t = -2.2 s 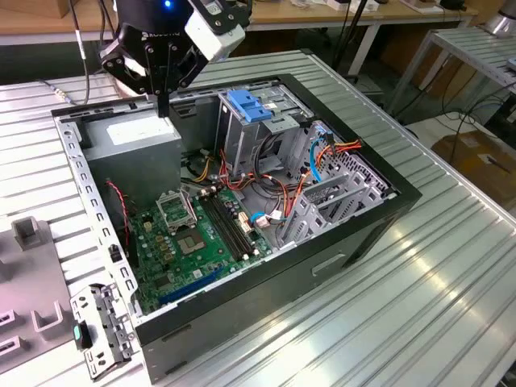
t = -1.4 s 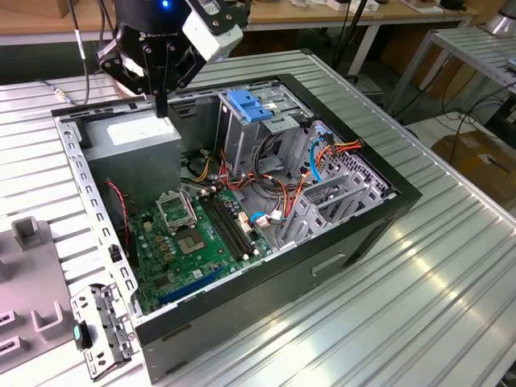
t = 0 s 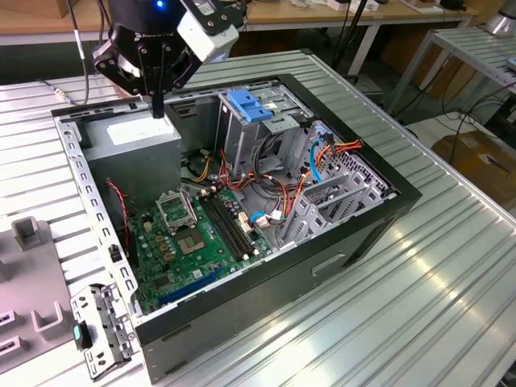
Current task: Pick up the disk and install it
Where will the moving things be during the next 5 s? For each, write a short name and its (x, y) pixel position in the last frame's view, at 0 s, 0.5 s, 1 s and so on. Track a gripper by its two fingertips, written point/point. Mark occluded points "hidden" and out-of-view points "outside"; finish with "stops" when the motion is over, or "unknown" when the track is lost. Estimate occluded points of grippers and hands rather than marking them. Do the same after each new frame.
gripper: (158, 116)/(158, 117) (157, 117)/(157, 117) (156, 117)/(155, 117) (154, 117)/(154, 117) (153, 118)/(153, 118) (152, 118)/(152, 118) (151, 118)/(151, 118) (150, 118)/(150, 118) stops

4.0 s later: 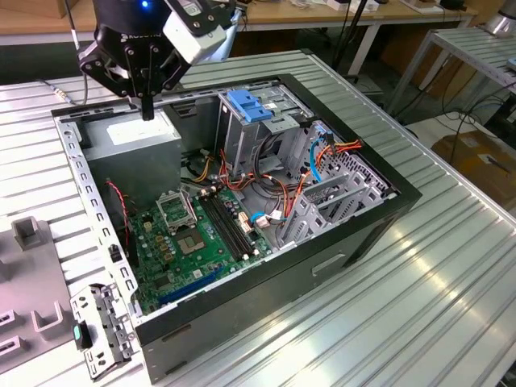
gripper: (149, 119)/(148, 119) (148, 119)/(147, 119) (146, 119)/(146, 119) (145, 119)/(144, 120) (143, 120)/(143, 120) (142, 120)/(142, 120) (141, 120)/(140, 120) (139, 121)/(139, 121) stops

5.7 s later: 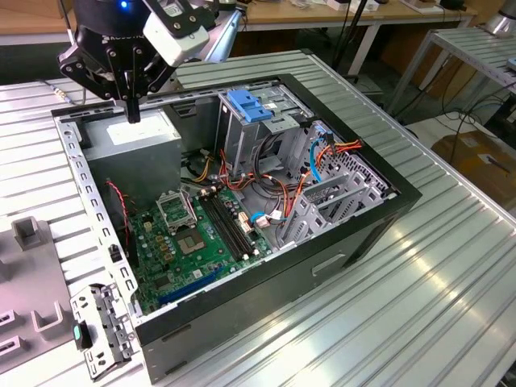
gripper: (135, 122)/(135, 122) (135, 122)/(135, 122) (132, 123)/(131, 123) (123, 123)/(122, 123) (113, 122)/(113, 122) (109, 122)/(108, 122) (109, 122)/(108, 122) (108, 122)/(107, 122) (104, 123)/(103, 123) (97, 125)/(97, 125) (91, 126)/(91, 126)

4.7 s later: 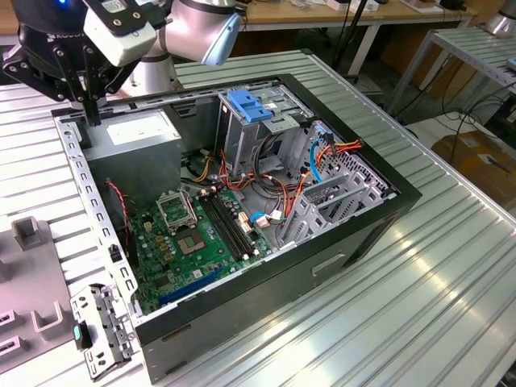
gripper: (95, 125)/(95, 125) (89, 127)/(88, 127) (81, 128)/(80, 128) (75, 129)/(74, 130) (73, 130)/(72, 130) (73, 130)/(72, 130) (69, 131)/(69, 131) (65, 132)/(64, 132) (60, 133)/(59, 133) stops

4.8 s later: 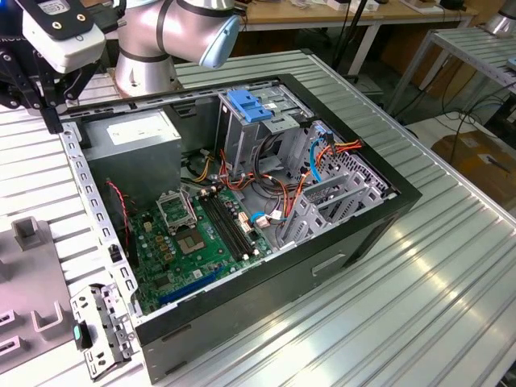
gripper: (59, 133)/(58, 133) (56, 133)/(56, 134) (55, 134)/(54, 134) (55, 134)/(54, 134) (54, 134)/(54, 134) (51, 135)/(50, 135) (51, 135)/(50, 135) (50, 135)/(50, 135) (45, 136)/(45, 136) (29, 139)/(28, 139) (20, 140)/(20, 140)

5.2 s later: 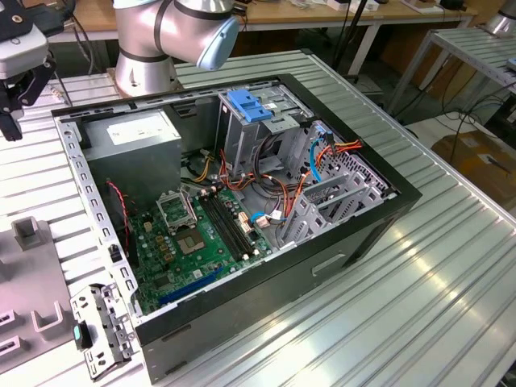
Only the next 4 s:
gripper: (17, 141)/(16, 141) (14, 142)/(13, 142) (14, 142)/(13, 142) (13, 142)/(12, 142) (7, 143)/(7, 143) (1, 144)/(0, 144) outside outside outside

